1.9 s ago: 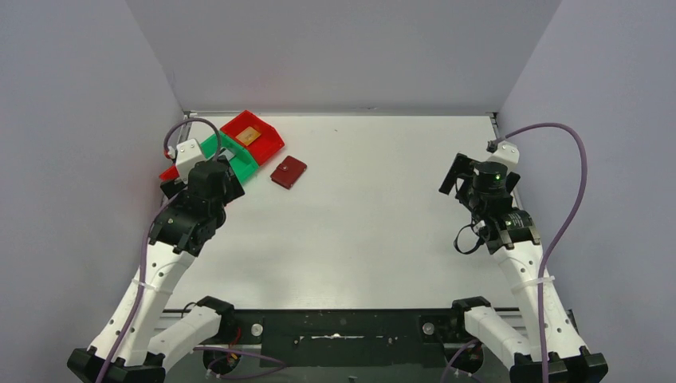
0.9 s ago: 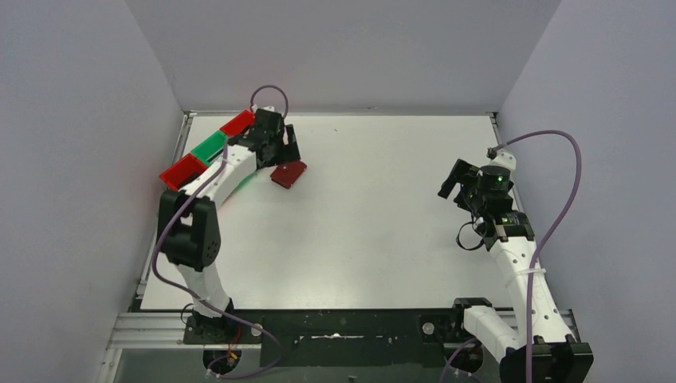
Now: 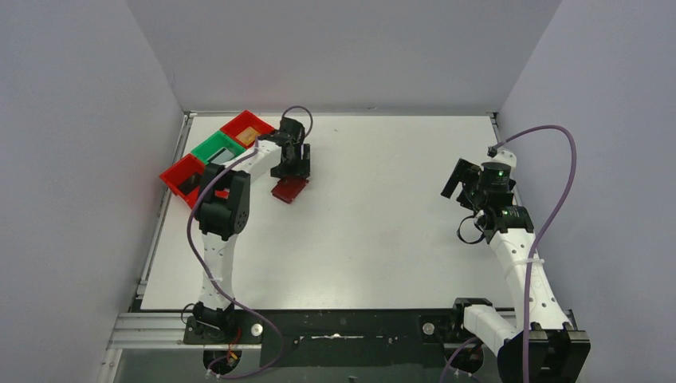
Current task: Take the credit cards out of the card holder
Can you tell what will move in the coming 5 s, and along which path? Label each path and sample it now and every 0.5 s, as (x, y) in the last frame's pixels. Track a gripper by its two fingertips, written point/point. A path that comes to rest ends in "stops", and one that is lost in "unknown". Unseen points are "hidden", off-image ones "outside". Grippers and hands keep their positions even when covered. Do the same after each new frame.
dark red card holder: (289, 187) (324, 237) (331, 244) stops
red and green three-bin tray: (223, 160) (223, 160) (223, 160) (223, 160) (223, 160) (228, 162) (240, 169) (269, 179) (307, 193) (325, 198) (325, 198)
left gripper: (296, 145)/(307, 145) (333, 179)/(346, 181) (243, 113)/(257, 109) (245, 121)/(258, 118) (246, 131)/(259, 127) (252, 141)/(265, 137) (267, 150)/(279, 147) (301, 165)/(313, 162) (340, 180)/(352, 179) (358, 187)/(370, 186) (316, 166)/(331, 164)

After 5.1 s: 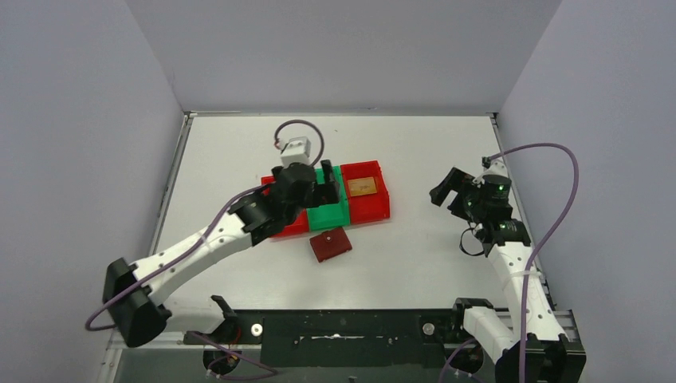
dark red card holder: (331, 244) (331, 244) (331, 244) (323, 253) (312, 266) (313, 267) (318, 270) (324, 278) stops
left gripper: (311, 163)/(326, 161) (249, 209)/(263, 202) (250, 216)/(264, 209) (254, 216)/(267, 210) (259, 217)/(272, 212) (246, 219)/(260, 212) (243, 220)/(257, 212) (244, 220)/(258, 213) (250, 222)/(264, 215) (265, 230)/(277, 225) (282, 236)/(293, 232)
right gripper: (434, 202)/(450, 211) (371, 248)/(388, 251) (347, 248)/(360, 249) (335, 260)/(348, 261) (323, 282)/(335, 283) (318, 267)/(331, 265) (320, 276)/(332, 279) (322, 283)/(334, 286) (321, 284)/(333, 286) (326, 282)/(338, 284) (330, 280)/(342, 282)

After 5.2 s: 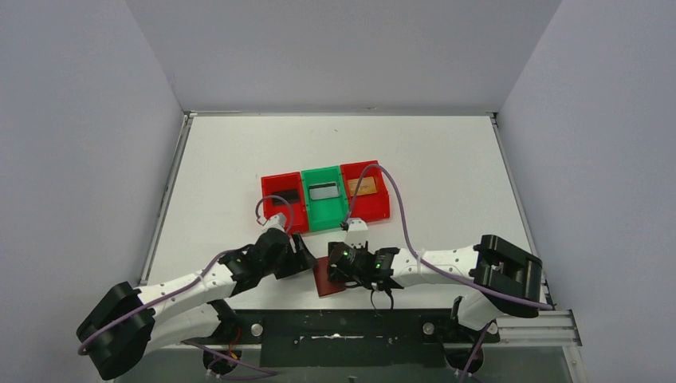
right gripper: (331, 279)/(342, 281) (322, 275)/(333, 278) (314, 271)/(324, 275) (337, 275)/(344, 279) (345, 273)/(352, 277) (345, 272)/(353, 276) (331, 274)/(342, 278) (338, 269)/(343, 275) (338, 266)/(343, 272) stops

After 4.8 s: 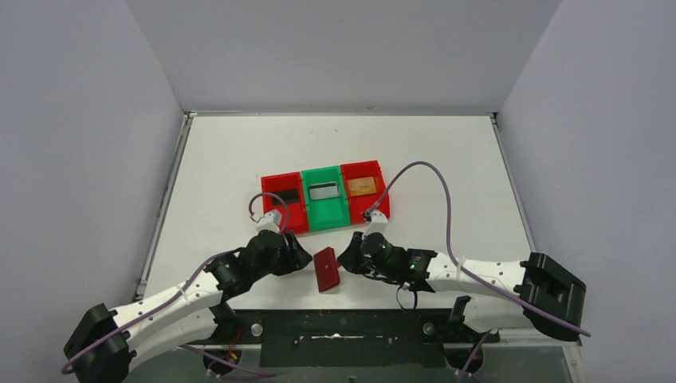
left gripper: (285, 235)/(293, 233) (282, 236)/(290, 233) (279, 237)/(288, 234) (281, 237)/(290, 233) (289, 235)/(299, 232) (297, 233)/(307, 231) (308, 232)/(319, 230) (320, 232)/(330, 230) (328, 232)/(338, 230) (330, 231)/(341, 230) (321, 231)/(333, 229)
right gripper: (339, 262)/(344, 268) (343, 265)/(347, 270) (346, 267)/(350, 272) (349, 268)/(353, 273) (352, 270)/(357, 274) (356, 271)/(360, 275) (356, 271)/(360, 275) (356, 271)/(360, 275) (357, 270)/(361, 274) (364, 260)/(369, 267) (361, 254)/(367, 263)

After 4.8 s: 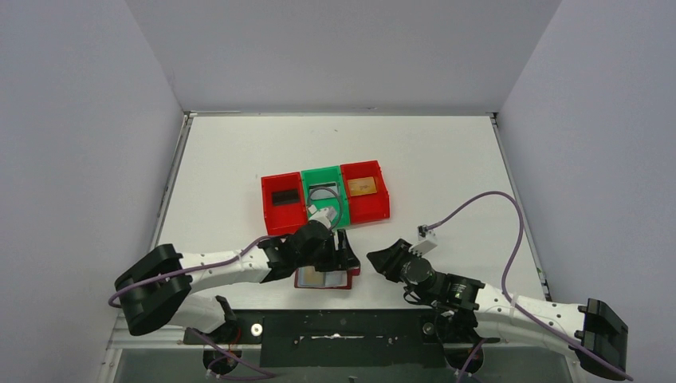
left gripper: (331, 231)/(342, 230) (304, 232)/(316, 229) (292, 233)/(303, 229) (294, 234)/(305, 231) (295, 235)/(306, 233) (299, 236)/(308, 234) (306, 233)/(316, 231) (313, 228)/(323, 226) (319, 227)/(330, 224) (310, 226)/(321, 224) (286, 225)/(297, 221)
right gripper: (368, 255)/(373, 263) (349, 254)/(356, 263) (341, 254)/(348, 263) (348, 255)/(354, 263) (355, 259)/(360, 266) (353, 265)/(358, 271) (351, 266)/(357, 273) (352, 267)/(357, 273) (353, 266)/(358, 272) (347, 261)/(353, 269) (335, 259)/(343, 267)

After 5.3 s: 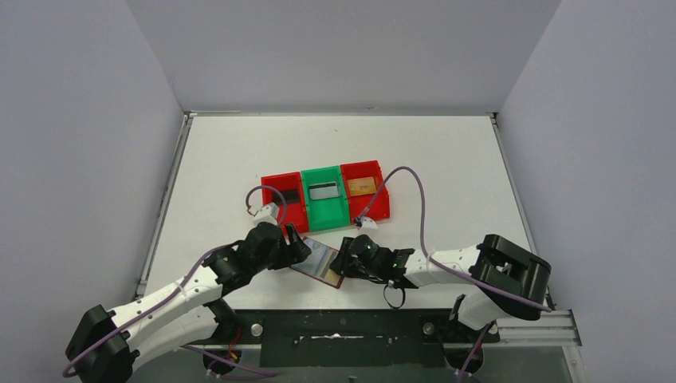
dark red card holder: (320, 262) (328, 261) (341, 260) (342, 261) (347, 266) (344, 274) stops
left gripper: (280, 229)/(292, 224) (287, 229)/(298, 226) (298, 223)/(308, 220) (315, 214)/(325, 213) (328, 232)/(336, 231) (320, 239)/(328, 237) (301, 213)/(313, 207) (307, 227)/(317, 223) (319, 231)/(328, 228) (332, 233)/(339, 231) (338, 234)/(344, 232)
right gripper: (332, 268)/(340, 273) (347, 260)/(353, 266) (360, 258)/(366, 264) (366, 248)/(371, 257) (369, 256)/(374, 262) (363, 258)/(370, 264) (364, 242)/(375, 251) (358, 264)/(367, 269) (362, 268)/(369, 272) stops

